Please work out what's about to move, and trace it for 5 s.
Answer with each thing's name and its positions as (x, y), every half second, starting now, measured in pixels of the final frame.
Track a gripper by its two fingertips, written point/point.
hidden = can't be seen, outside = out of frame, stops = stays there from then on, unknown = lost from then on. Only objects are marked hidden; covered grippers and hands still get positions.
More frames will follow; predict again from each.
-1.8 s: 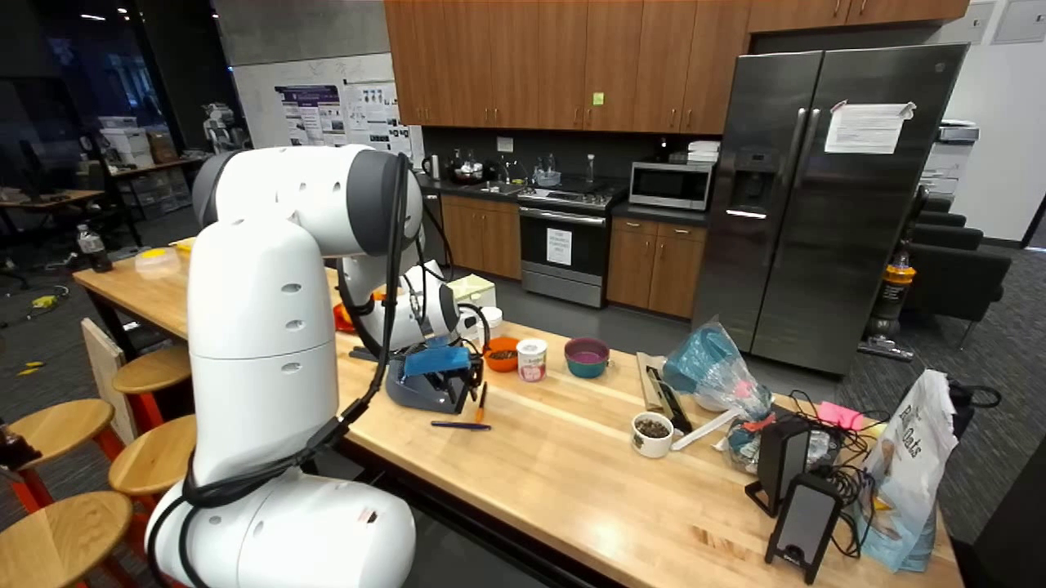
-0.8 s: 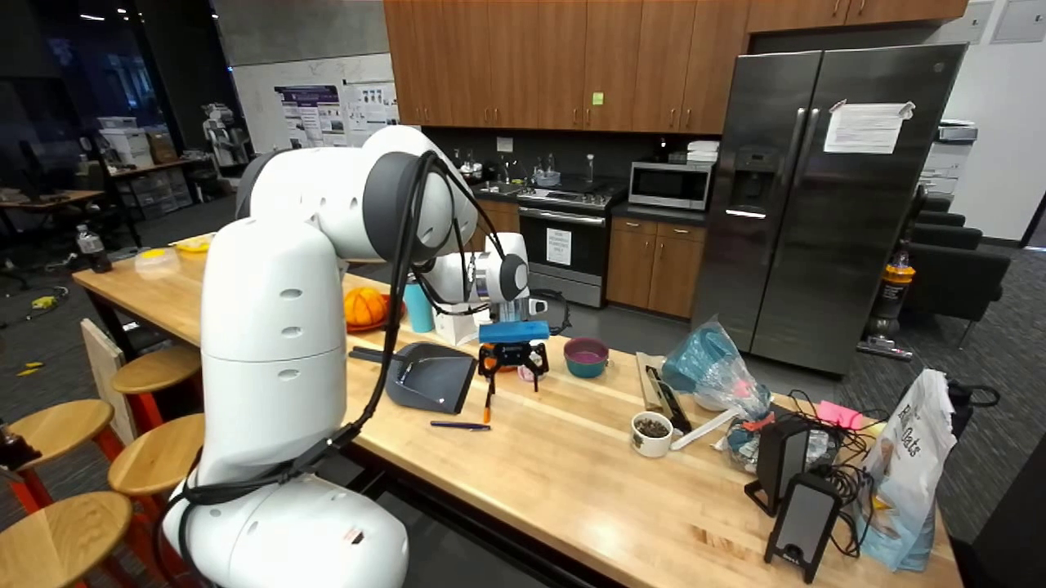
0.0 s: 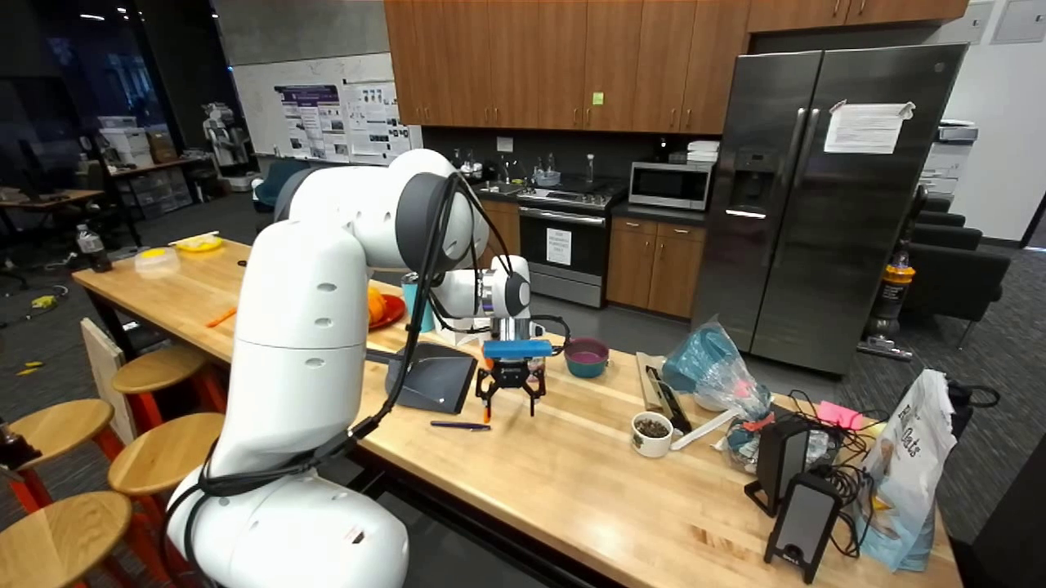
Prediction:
black pen with orange cap: (489, 402) (489, 402) (489, 402) (489, 402) (489, 402) (489, 402) (490, 401) (491, 401) (492, 400) (478, 394) (459, 385)
gripper: (531, 416)/(492, 417) (531, 413)/(492, 414) (524, 407)/(487, 410) (511, 406)/(474, 411) (514, 412)/(477, 416) (518, 414)/(481, 417) (516, 412)/(482, 414) (505, 416)/(490, 416) (496, 416)/(491, 416) (488, 408)/(482, 408) (467, 397)/(462, 399)

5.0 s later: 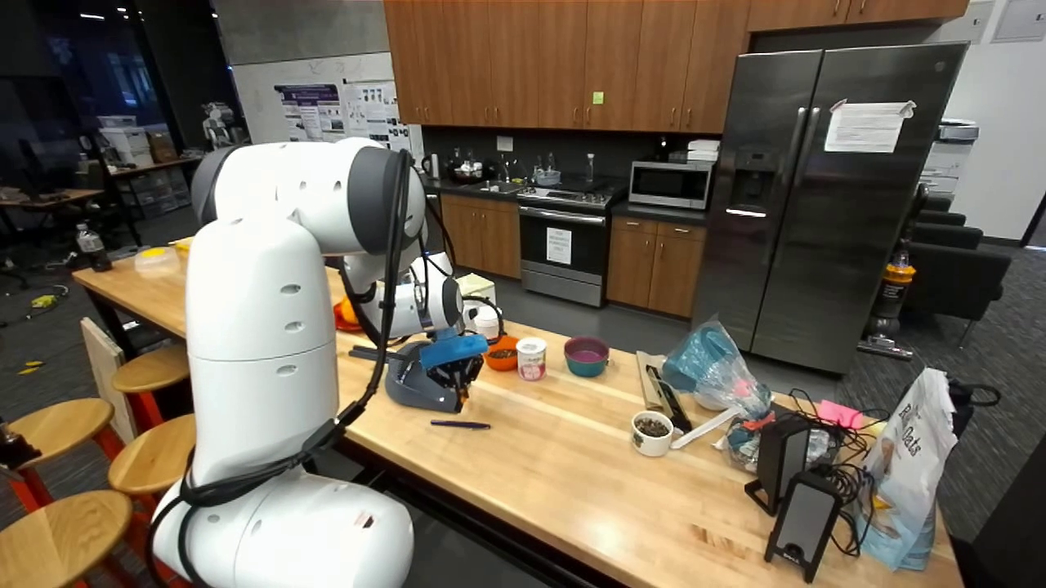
black pen with orange cap: (459, 385) (444, 387) (435, 387) (429, 388) (424, 388) stops
gripper: (467, 397)/(462, 399) (454, 399)/(448, 401) (452, 394)/(447, 397) (443, 386)/(438, 389) (446, 384)/(433, 391) (457, 378)/(430, 393) (471, 362)/(440, 378) (500, 369)/(465, 383) (514, 396)/(478, 410) (512, 406)/(486, 427) (497, 396)/(469, 417)

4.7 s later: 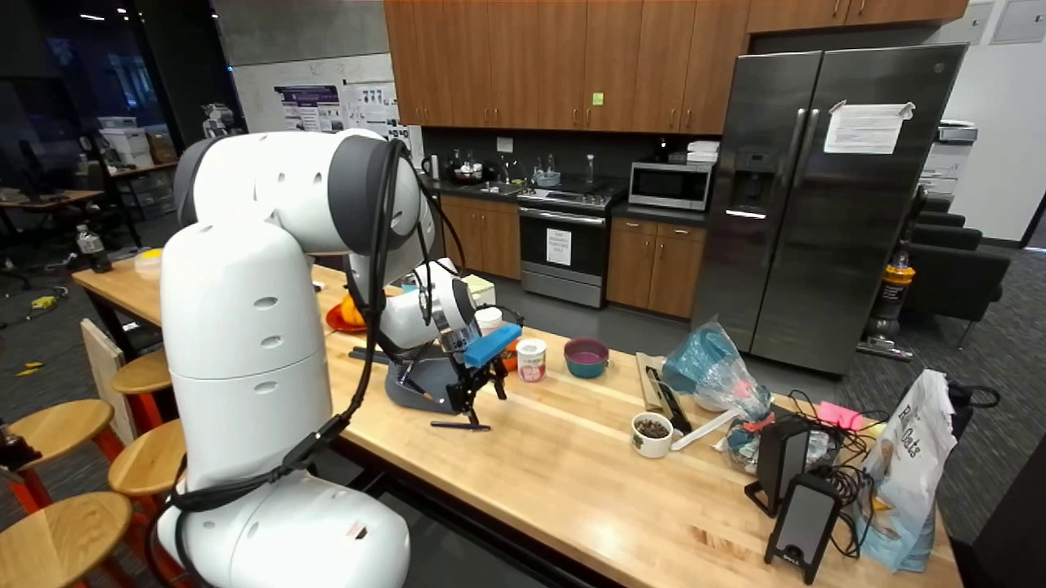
dark blue pen: (461, 425) (461, 425) (461, 425) (461, 425) (461, 425) (461, 425) (461, 425) (460, 423) (457, 416) (453, 410) (450, 389)
gripper: (504, 400)/(479, 423) (497, 395)/(469, 416) (487, 386)/(467, 411) (479, 402)/(463, 429) (480, 411)/(469, 439) (475, 413)/(467, 441) (472, 415)/(465, 442) (470, 425)/(466, 440) (466, 428)/(465, 432) (464, 412)/(463, 417) (462, 388)/(461, 393)

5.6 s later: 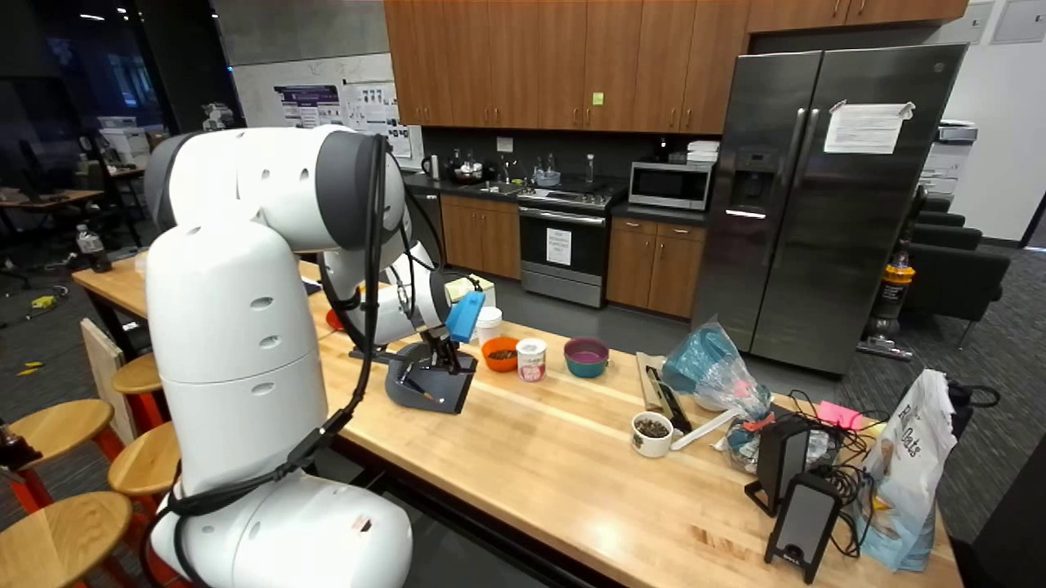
dark blue pen: (446, 369) (442, 368) (436, 373) (431, 379) stops
gripper: (457, 369)/(456, 373) (458, 366)/(456, 370) (451, 372)/(448, 377) (445, 380)/(442, 384) (438, 376)/(432, 385) (438, 365)/(424, 386) (439, 355)/(422, 379) (435, 349)/(418, 375) (416, 364)/(400, 388) stops

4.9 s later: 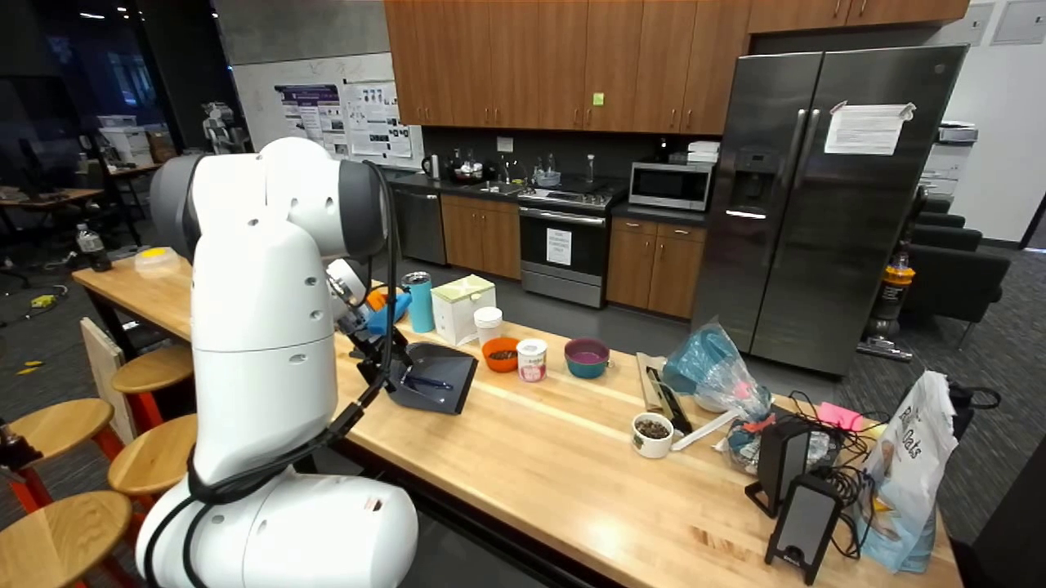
gripper: (412, 366)/(396, 390) (412, 366)/(396, 390) (406, 368)/(391, 393) (387, 336)/(381, 365) (392, 314)/(384, 345) (385, 298)/(376, 328) (374, 311)/(362, 339) (360, 322)/(349, 349) (362, 324)/(351, 352) (364, 324)/(353, 352) (377, 318)/(367, 346)

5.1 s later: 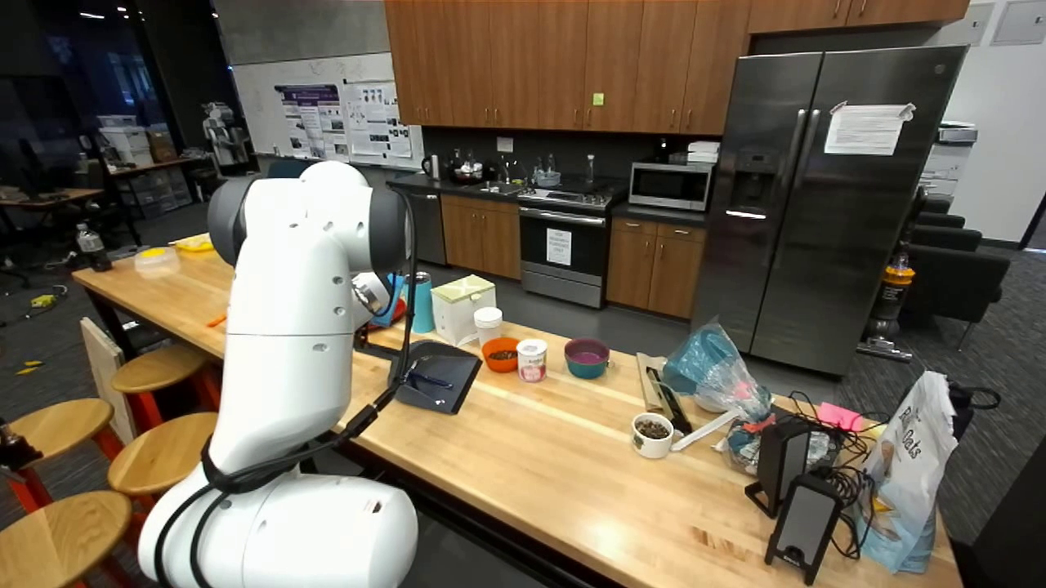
gripper: (380, 318)/(370, 345) (380, 317)/(369, 344) (370, 312)/(359, 340) (375, 319)/(364, 347) (380, 329)/(368, 356) (381, 339)/(370, 365) (377, 349)/(373, 360) (377, 349)/(373, 359) (364, 349)/(361, 359) stops

